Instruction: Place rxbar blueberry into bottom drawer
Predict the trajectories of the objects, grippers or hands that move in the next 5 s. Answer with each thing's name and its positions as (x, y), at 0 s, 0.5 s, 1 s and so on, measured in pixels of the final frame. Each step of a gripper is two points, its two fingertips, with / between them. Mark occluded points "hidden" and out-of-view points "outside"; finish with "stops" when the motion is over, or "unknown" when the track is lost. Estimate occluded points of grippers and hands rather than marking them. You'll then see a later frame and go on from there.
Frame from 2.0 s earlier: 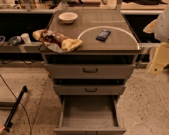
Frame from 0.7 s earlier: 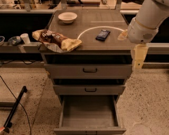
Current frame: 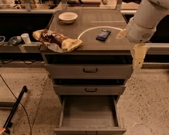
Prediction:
robot gripper with yellow fingers: (116, 38)/(137, 69) (113, 34)/(139, 63) (110, 30)/(139, 56) (106, 27)/(138, 48) (103, 23)/(137, 39) (102, 23)/(136, 38) (101, 24)/(134, 37) (99, 25)/(130, 37) (97, 26)/(126, 36) (96, 27)/(123, 37) (97, 30)/(120, 38)

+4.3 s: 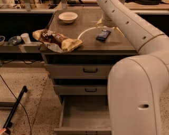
dark blue rxbar blueberry bar: (103, 35) (103, 35) (103, 35) (105, 35) (103, 34) (107, 31) (110, 27) (115, 29) (117, 31) (106, 42) (99, 50)
robot gripper with yellow fingers: (96, 27)/(124, 36) (97, 29)/(121, 37) (97, 32)/(118, 38) (100, 34)/(114, 38) (98, 32)/(108, 36) (102, 29)/(111, 35) (105, 25)/(114, 32) (110, 26)/(119, 33) (111, 28)/(121, 35) (101, 41)/(109, 45) (95, 50)/(102, 51)

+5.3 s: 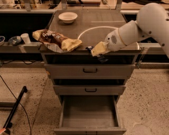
dark blue rxbar blueberry bar: (97, 54) (95, 61) (92, 69) (97, 73) (101, 77) (113, 91) (118, 97) (114, 98) (104, 105) (97, 111) (95, 113)
robot gripper with yellow fingers: (92, 55)/(98, 54) (91, 64)/(96, 60) (90, 73)/(93, 67) (95, 77)/(97, 71) (99, 81)/(101, 75) (112, 95)/(112, 88) (116, 100)/(115, 93) (113, 102)/(112, 93) (103, 109)/(103, 100) (96, 115)/(95, 107) (94, 117)/(93, 109)

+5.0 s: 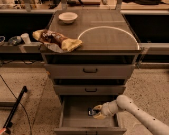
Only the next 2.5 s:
dark blue rxbar blueberry bar: (95, 113) (95, 113) (96, 113) (96, 114) (96, 117) (96, 118)

